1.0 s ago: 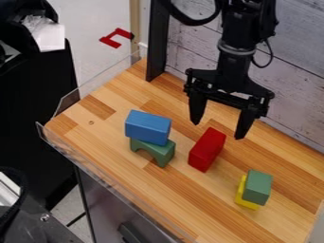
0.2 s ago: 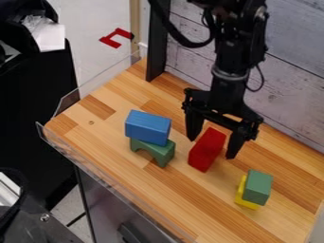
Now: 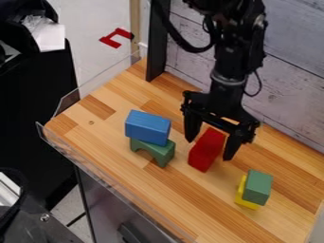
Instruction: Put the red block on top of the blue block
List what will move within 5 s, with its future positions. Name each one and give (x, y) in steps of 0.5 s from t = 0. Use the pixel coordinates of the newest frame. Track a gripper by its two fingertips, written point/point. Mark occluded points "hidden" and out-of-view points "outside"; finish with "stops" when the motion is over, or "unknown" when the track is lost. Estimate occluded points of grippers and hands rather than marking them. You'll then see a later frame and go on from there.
red rectangular block: (207, 150) (207, 150) (214, 153) (207, 142) (194, 121) (176, 109) (159, 103) (150, 108) (148, 113) stops
black robot gripper: (190, 142)/(226, 160) (190, 150)/(227, 166) (198, 158)/(225, 167) (191, 150)/(221, 156) (179, 133)/(209, 131) (167, 123)/(193, 111) (154, 119)/(177, 103) (146, 122)/(167, 106) (146, 128)/(167, 112) (148, 131)/(171, 113) (143, 128)/(172, 108)

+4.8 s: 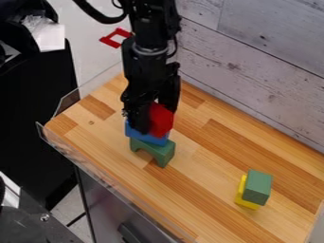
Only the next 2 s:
black robot gripper: (144, 134)/(173, 113) (141, 120)/(171, 100) (150, 105)/(187, 94) (168, 111)/(213, 109) (181, 118)/(227, 125)

